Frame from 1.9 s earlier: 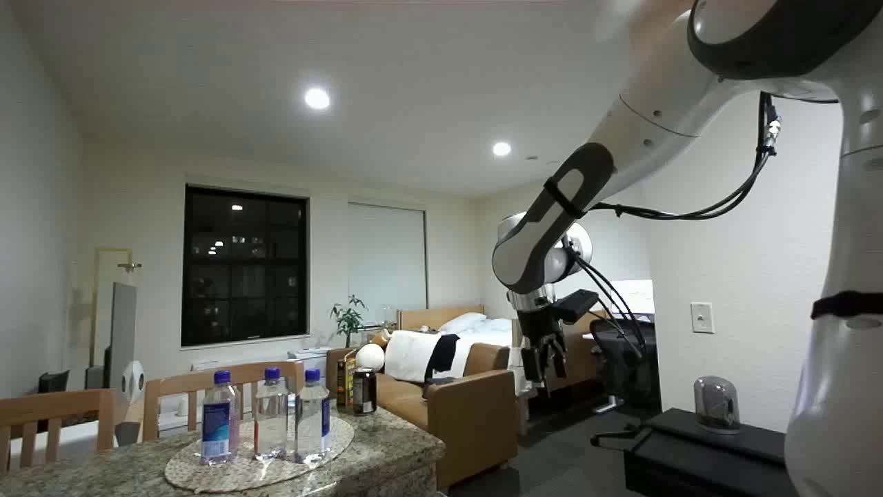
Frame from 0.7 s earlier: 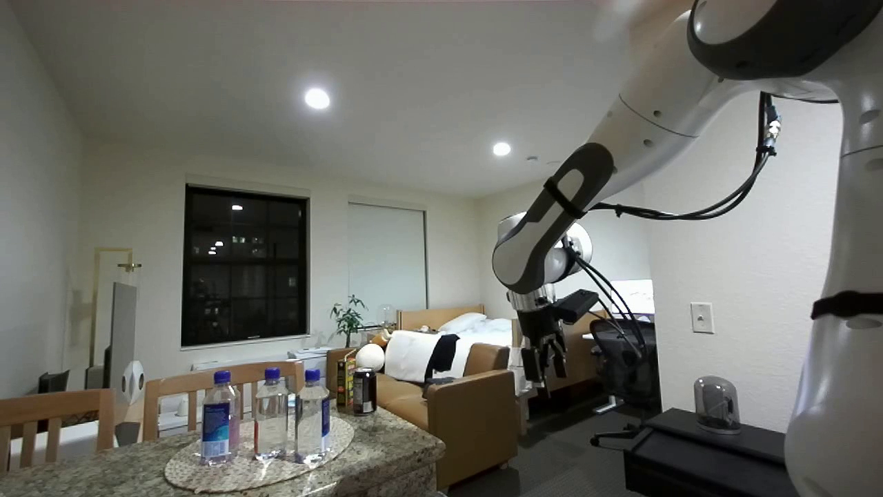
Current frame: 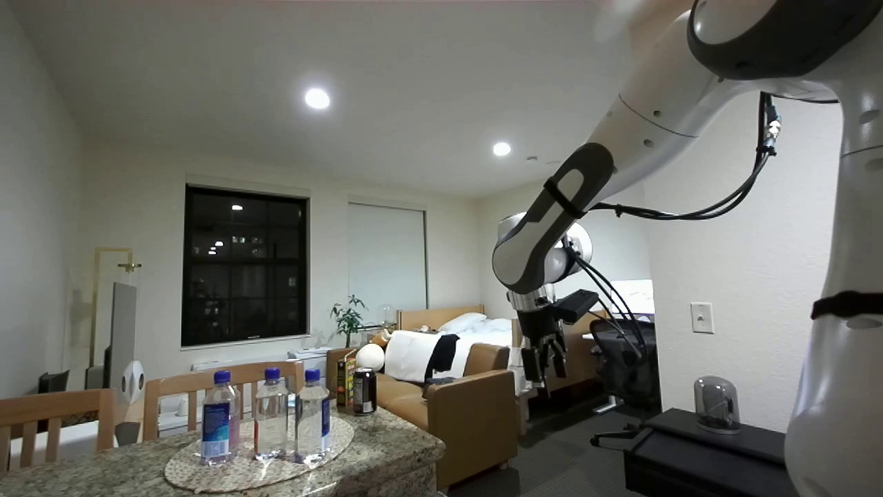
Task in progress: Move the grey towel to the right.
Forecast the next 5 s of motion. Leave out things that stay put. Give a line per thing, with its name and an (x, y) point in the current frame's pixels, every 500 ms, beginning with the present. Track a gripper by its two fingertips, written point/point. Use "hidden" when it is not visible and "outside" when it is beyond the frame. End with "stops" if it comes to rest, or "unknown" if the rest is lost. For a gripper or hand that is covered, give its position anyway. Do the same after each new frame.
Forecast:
gripper: (563, 378)/(546, 398) (563, 378)/(546, 398) (549, 387)/(533, 408) (506, 432)/(482, 451) (463, 453)/(434, 474) (412, 486)/outside outside outside outside outside outside

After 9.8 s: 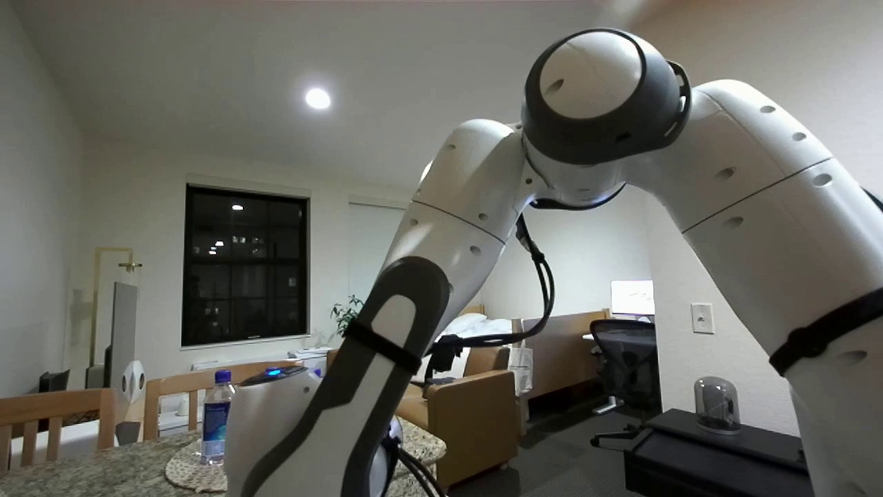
grey towel: hidden hidden hidden hidden hidden hidden hidden hidden hidden (321, 490) (387, 479)

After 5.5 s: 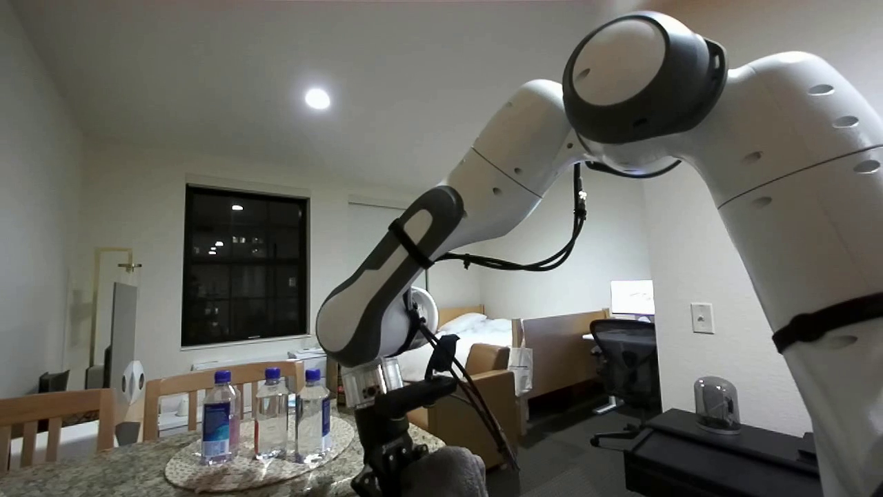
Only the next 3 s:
gripper: outside outside outside outside (440, 465)/outside (411, 453)/(372, 489) (400, 437)/(356, 470)

